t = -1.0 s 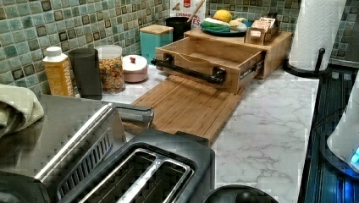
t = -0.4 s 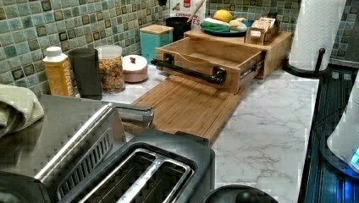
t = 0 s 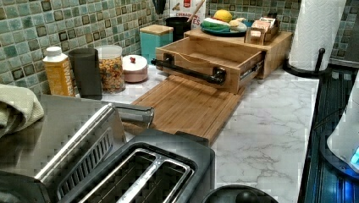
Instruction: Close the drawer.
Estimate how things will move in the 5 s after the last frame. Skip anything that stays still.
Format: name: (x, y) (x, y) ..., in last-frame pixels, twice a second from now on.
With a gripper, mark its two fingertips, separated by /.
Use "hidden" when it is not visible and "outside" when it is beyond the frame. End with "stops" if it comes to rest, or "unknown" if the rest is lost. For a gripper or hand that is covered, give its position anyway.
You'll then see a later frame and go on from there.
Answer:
wooden drawer with black handle: (210, 61) (210, 61) (210, 61) (210, 61) (210, 61) (210, 61) (211, 61) (212, 60) (218, 57) (227, 53) (234, 48)
black robot gripper: (158, 15)/(161, 14) (156, 34)/(159, 33) (161, 55)/(164, 54) (166, 65)/(169, 64) (171, 69)/(174, 68) (179, 73)/(181, 72) (183, 77)/(185, 76) (186, 76)/(189, 75) (193, 71)/(196, 70) (203, 65)/(206, 64) (214, 59)/(217, 58)

